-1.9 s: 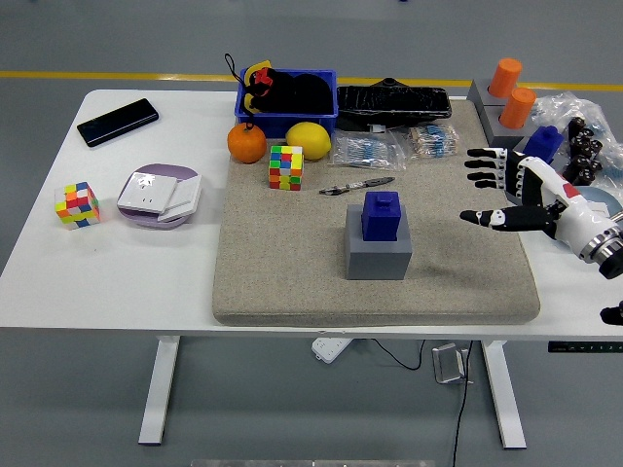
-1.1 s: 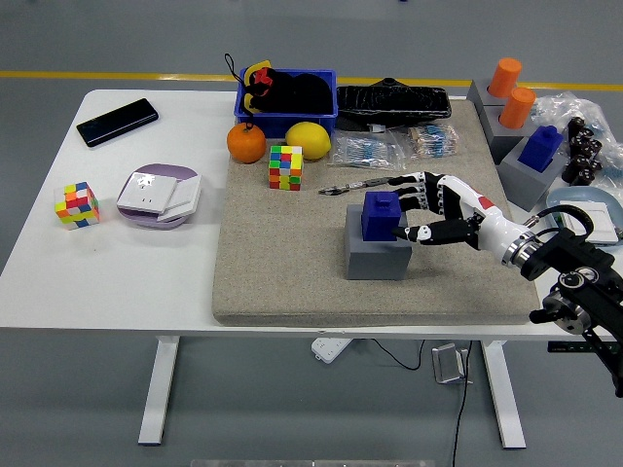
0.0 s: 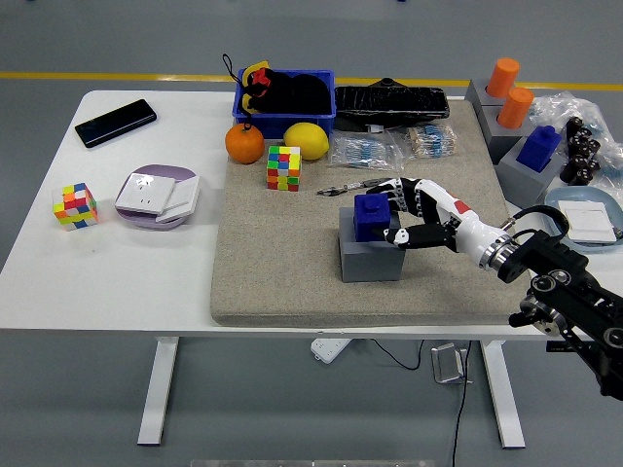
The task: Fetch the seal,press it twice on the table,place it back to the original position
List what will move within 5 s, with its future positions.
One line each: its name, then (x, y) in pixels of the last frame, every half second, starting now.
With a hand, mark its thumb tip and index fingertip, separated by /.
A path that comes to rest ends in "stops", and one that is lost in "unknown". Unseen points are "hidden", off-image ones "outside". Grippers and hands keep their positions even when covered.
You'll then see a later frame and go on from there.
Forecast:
blue block seal: (372, 219) (366, 211) (381, 195) (447, 186) (477, 207) (483, 234) (487, 233) (481, 213) (452, 187) (401, 201) (377, 213)
black and white robot hand: (373, 233)/(367, 192) (370, 224)/(359, 182) (382, 207)/(375, 164) (446, 197)/(445, 156) (476, 216)/(478, 179) (481, 241)/(488, 209) (485, 242)/(493, 210) (480, 225)/(489, 189) (452, 202)/(459, 161) (403, 215)/(406, 173) (381, 224)/(380, 182)

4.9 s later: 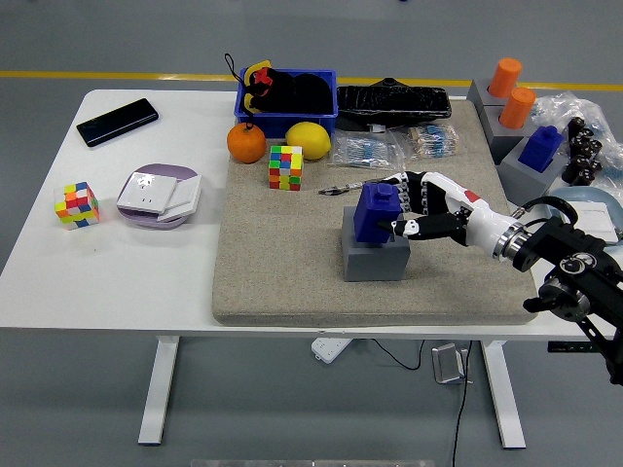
black and white robot hand: (381, 225)/(380, 182) (382, 223)/(381, 182) (383, 221)/(382, 181) (384, 222)/(383, 182) (383, 225)/(382, 184) (380, 226)/(379, 185) (378, 227)/(378, 186) (382, 229)/(380, 188) (373, 232)/(368, 192) (374, 228)/(367, 187) (376, 226)/(369, 186)

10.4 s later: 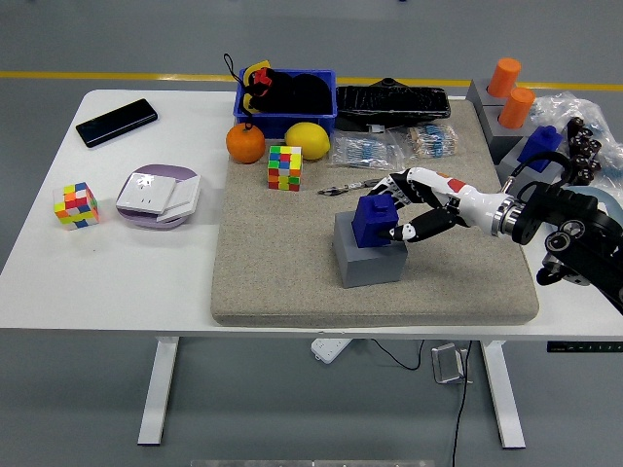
black and white robot hand: (379, 233)/(368, 194) (379, 241)/(364, 192) (382, 243)/(363, 186) (389, 227)/(369, 168) (450, 213)/(443, 164) (546, 203)/(543, 160) (621, 197)/(612, 153) outside outside outside outside

